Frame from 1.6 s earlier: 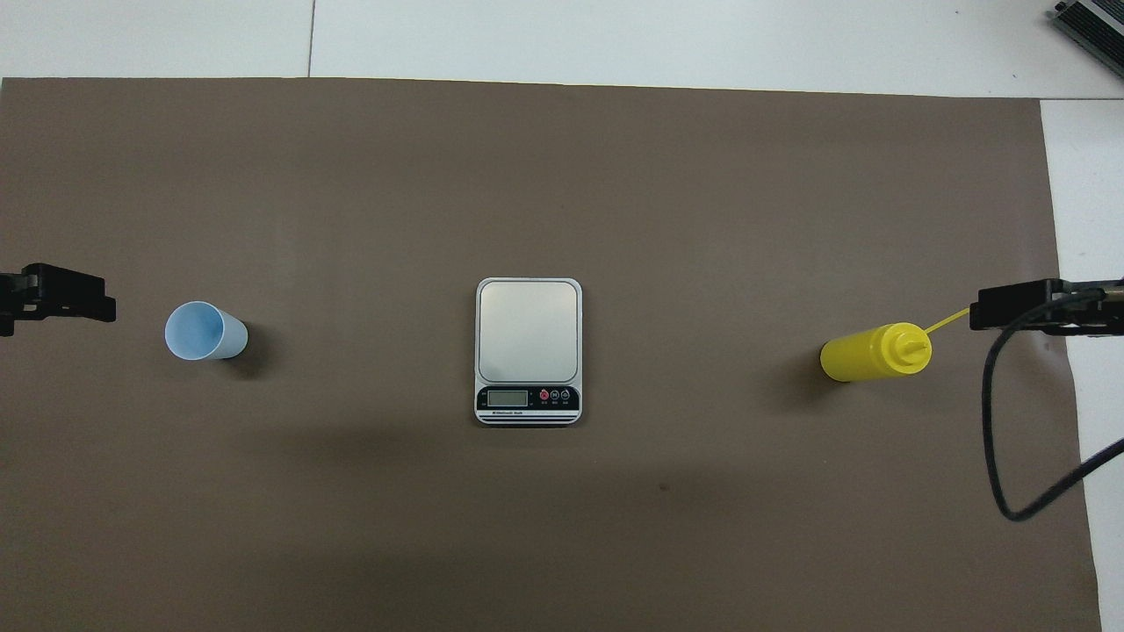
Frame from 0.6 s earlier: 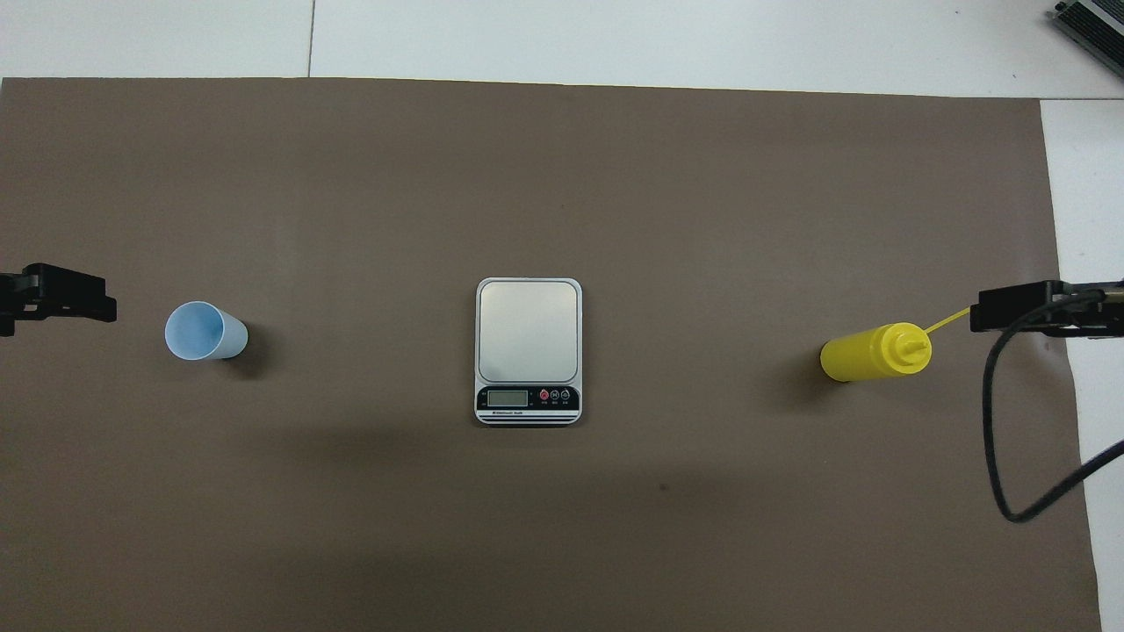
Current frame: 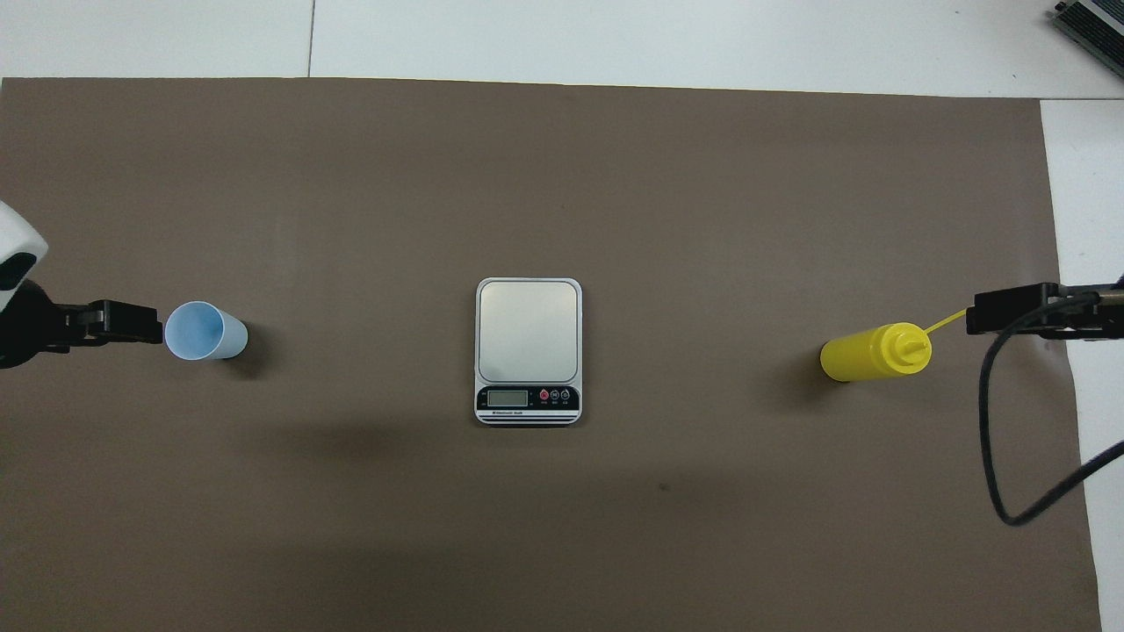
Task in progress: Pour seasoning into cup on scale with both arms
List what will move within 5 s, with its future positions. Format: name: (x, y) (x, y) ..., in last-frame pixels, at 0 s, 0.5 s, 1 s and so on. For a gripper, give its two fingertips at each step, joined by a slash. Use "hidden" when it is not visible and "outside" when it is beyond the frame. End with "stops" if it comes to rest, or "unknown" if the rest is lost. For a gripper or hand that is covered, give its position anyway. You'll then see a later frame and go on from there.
robot's left gripper: (150, 330)/(61, 339) (205, 326)/(132, 330) (224, 312)/(154, 316) (241, 323)/(172, 326) (251, 331)/(183, 334) (257, 334)/(191, 337) (255, 333)/(195, 335) (259, 333)/(207, 334) (249, 333)/(222, 334) (240, 335)/(231, 335) (232, 332)/(228, 332)
robot's right gripper: (1088, 326)/(976, 320) (1086, 322)/(974, 317) (1081, 315)/(973, 308) (1050, 283)/(949, 280) (1077, 286)/(970, 283) (1104, 294)/(991, 291) (1104, 294)/(992, 291) (1110, 308)/(998, 304) (1090, 304)/(983, 299) (1044, 300)/(948, 294) (1073, 302)/(975, 294)

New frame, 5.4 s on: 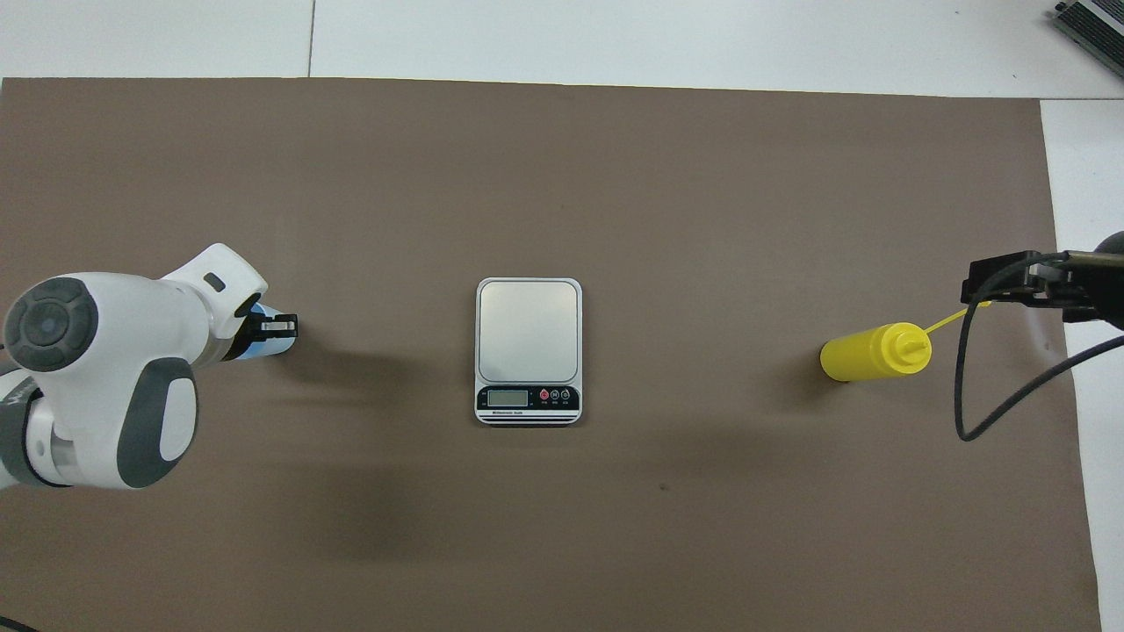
light blue cup: (256, 332) (370, 348) (425, 349) (420, 333) (404, 318) (438, 322) (472, 307) (499, 299) (508, 297) stops
robot's left gripper: (278, 323)/(275, 324) (387, 338)/(384, 338) (447, 333)/(444, 334) (441, 318)/(438, 319) (414, 299)/(411, 300) (455, 308)/(452, 309) (494, 291)/(492, 292) (521, 283)/(518, 284) (525, 286)/(522, 287) (540, 286)/(509, 295) (541, 271)/(507, 281)

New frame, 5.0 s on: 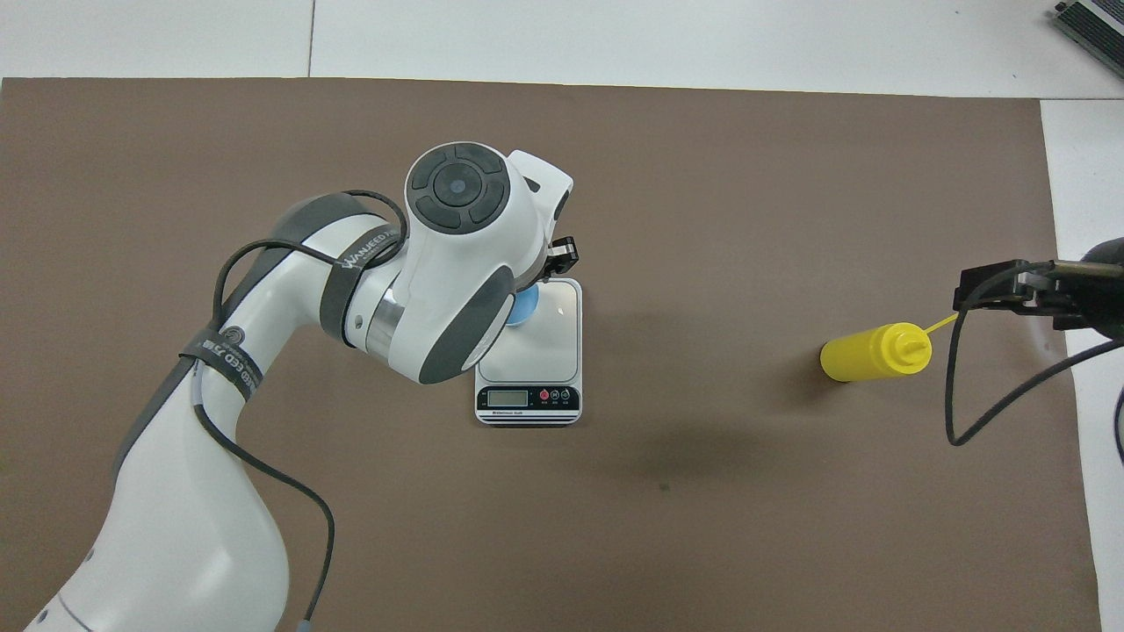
robot's left gripper: (541, 273)/(507, 283) (471, 232)/(434, 248) (227, 221)/(167, 237) (79, 279)/(8, 291) (128, 326)/(55, 336) (132, 346)/(54, 358) (144, 349)/(54, 361) (161, 352)/(68, 367) (115, 348)/(22, 374) (114, 348)/(22, 374) (86, 340)/outside
robot's right gripper: (1059, 315)/(962, 298) (1060, 321)/(967, 318) (1056, 325)/(979, 346) (1040, 333)/(988, 377) (1010, 339)/(972, 391) (987, 334)/(957, 388) (949, 329)/(925, 384) (916, 327)/(893, 381) (877, 331)/(857, 383) (866, 319)/(846, 371) (862, 315)/(842, 368)

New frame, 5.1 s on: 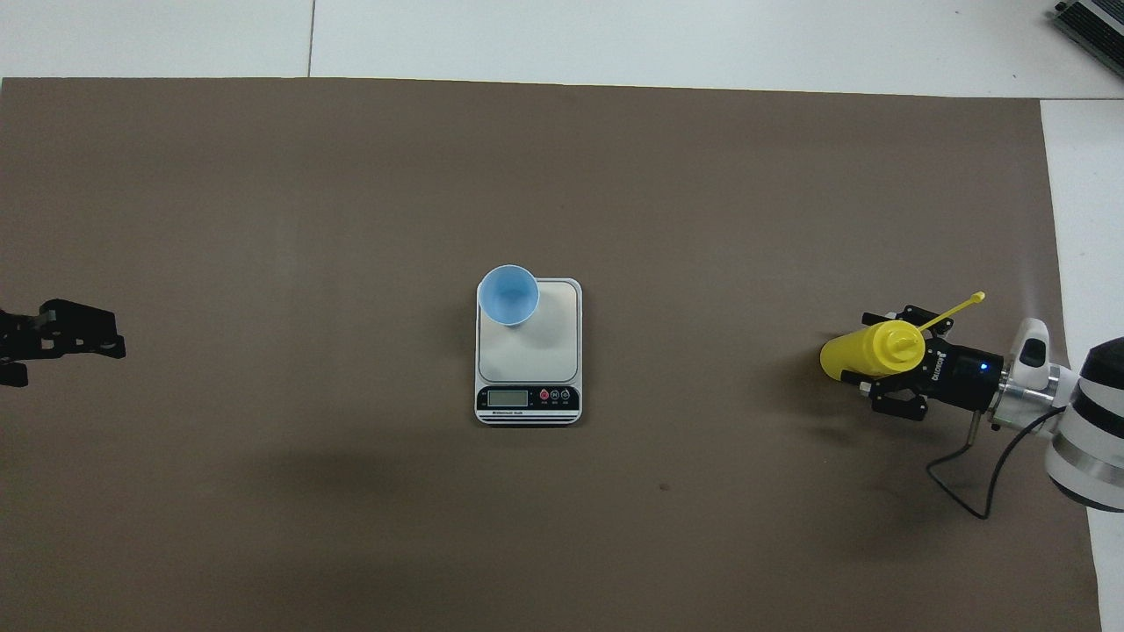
yellow squeeze bottle: (873, 351) (878, 338) (854, 299) (780, 274) (713, 270) (660, 278) (650, 274) (636, 278) (626, 283) (616, 285) (614, 276)
robot's left gripper: (80, 335)/outside (140, 327)/(48, 349) (154, 331)/(61, 349) (148, 342)/(58, 330) (146, 331)/(54, 328) stops
robot's right gripper: (862, 315)/(842, 366) (852, 319)/(840, 350) (829, 285)/(817, 312) (758, 263)/(743, 291) (693, 266)/(676, 297) (665, 266)/(650, 299) (658, 263)/(648, 298) (644, 263)/(638, 298) (637, 261)/(633, 295) (633, 259)/(631, 294) (624, 240)/(627, 276)

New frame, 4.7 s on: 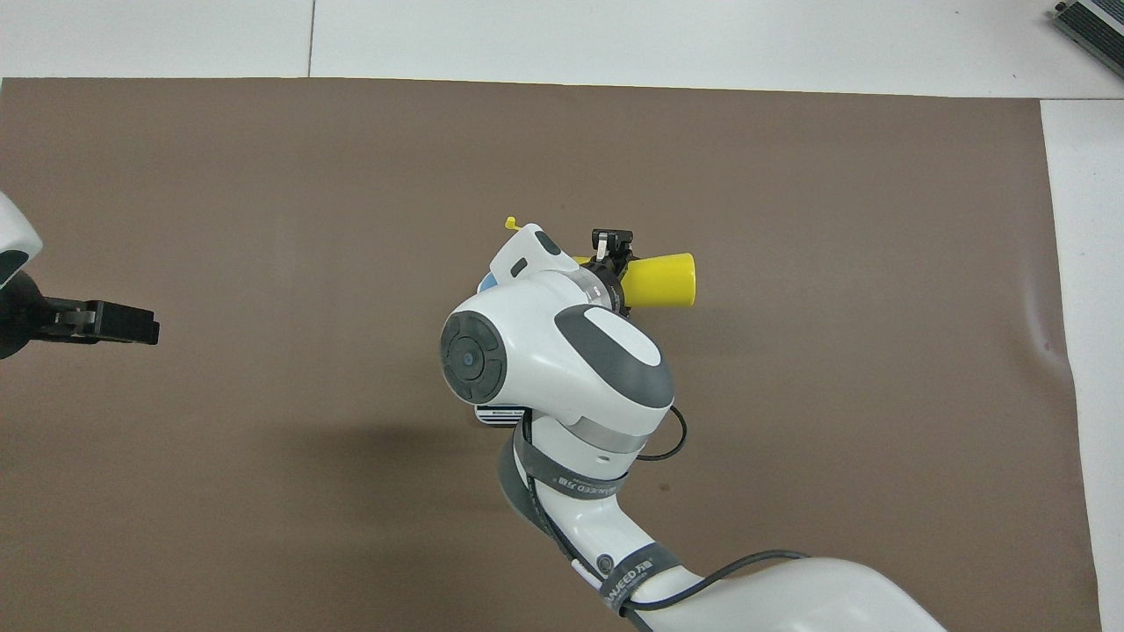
yellow squeeze bottle: (616, 283) (612, 272) (611, 268) (615, 278) (613, 281) (621, 287) (649, 289) (672, 280) (701, 264) (810, 259) (851, 285)
robot's right gripper: (632, 253)/(631, 289) (620, 233)/(625, 268) (615, 245)/(623, 276) (622, 244)/(632, 274) (622, 242)/(630, 273) (635, 253)/(630, 289) (656, 255)/(640, 292) (692, 251)/(670, 288) (739, 241)/(716, 276) (813, 239)/(794, 274) (846, 271)/(831, 304)

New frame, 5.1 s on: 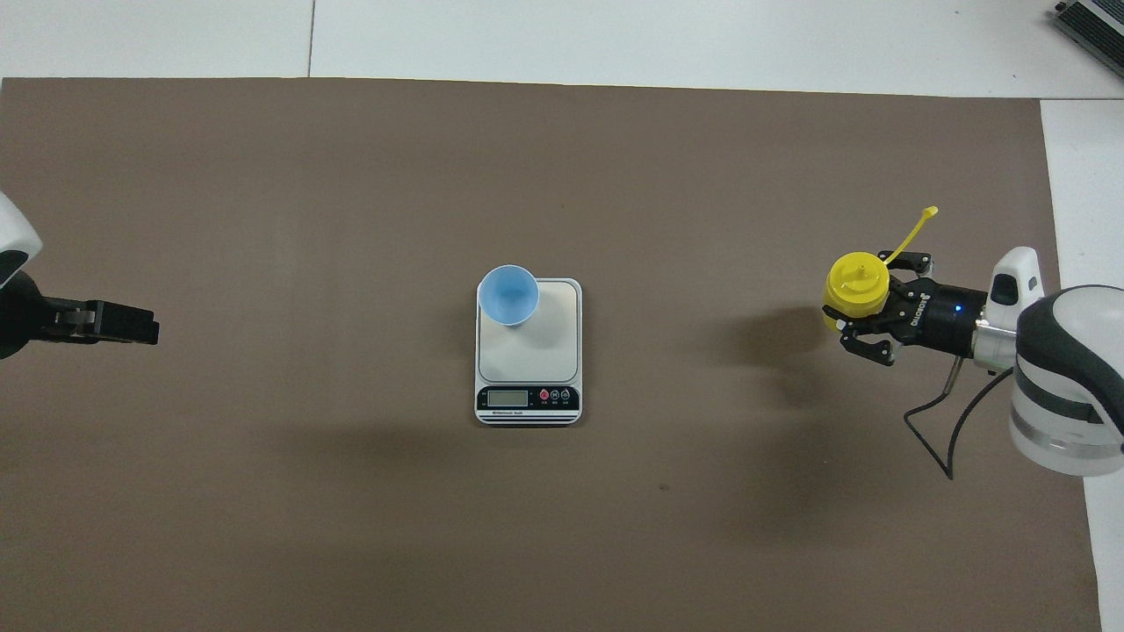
yellow squeeze bottle: (855, 293) (839, 304) (837, 310) (845, 318) stops
robot's right gripper: (836, 274)/(822, 306) (818, 285)/(803, 316) (826, 284)/(804, 330) (844, 285)/(817, 339) (883, 310)/(860, 366) (934, 315)/(916, 375) (985, 305)/(963, 367) (1000, 318)/(958, 375) (997, 316)/(924, 347) (1011, 299)/(920, 304) (1035, 268)/(937, 266)

